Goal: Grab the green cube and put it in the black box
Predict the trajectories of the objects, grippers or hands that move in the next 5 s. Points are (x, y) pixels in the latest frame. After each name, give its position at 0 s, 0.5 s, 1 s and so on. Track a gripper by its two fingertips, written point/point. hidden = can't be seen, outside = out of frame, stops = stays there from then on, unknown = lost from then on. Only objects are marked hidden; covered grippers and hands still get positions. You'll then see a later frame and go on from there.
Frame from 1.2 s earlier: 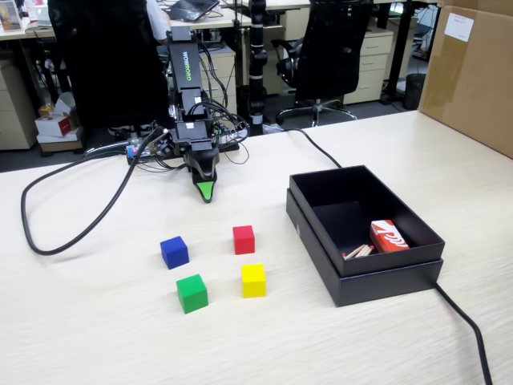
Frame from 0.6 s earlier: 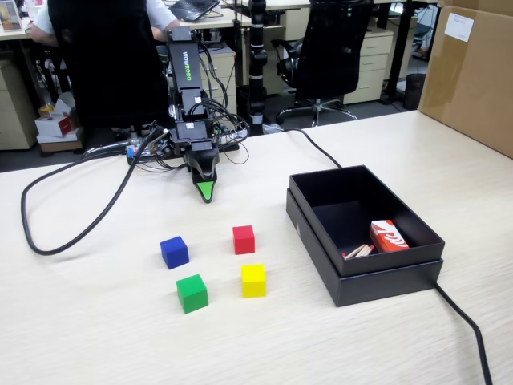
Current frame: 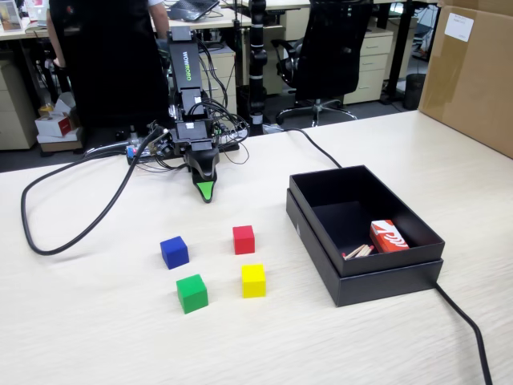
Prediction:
green cube: (192, 294) (192, 294) (192, 294) (192, 294) (192, 294) (192, 294) (192, 294) (192, 294) (191, 291) (188, 277) (220, 247)
black robot gripper: (208, 201)/(207, 178) (208, 201)/(207, 178) (207, 200)/(208, 181) (197, 182)/(198, 170) (186, 171)/(186, 165) (185, 221)/(191, 224) (187, 252)/(194, 261) (188, 282)/(196, 298) (189, 286)/(196, 303) (187, 276)/(191, 293) (217, 248)/(224, 261)

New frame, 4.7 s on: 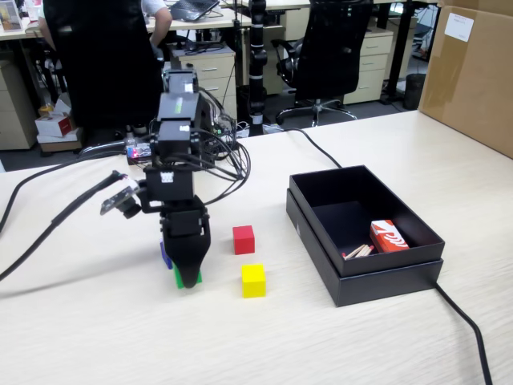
green cube: (187, 269) (242, 232) (297, 195) (330, 187) (329, 209) (347, 232) (350, 237) stops
black robot gripper: (185, 269)/(189, 286) (238, 233)/(248, 244) (291, 197)/(306, 202) (324, 188)/(342, 191) (322, 210)/(341, 213) (323, 211)/(353, 207) (273, 166)/(295, 148) (224, 164)/(235, 153) (214, 179)/(220, 165) (212, 194)/(215, 174) (212, 201)/(213, 178)

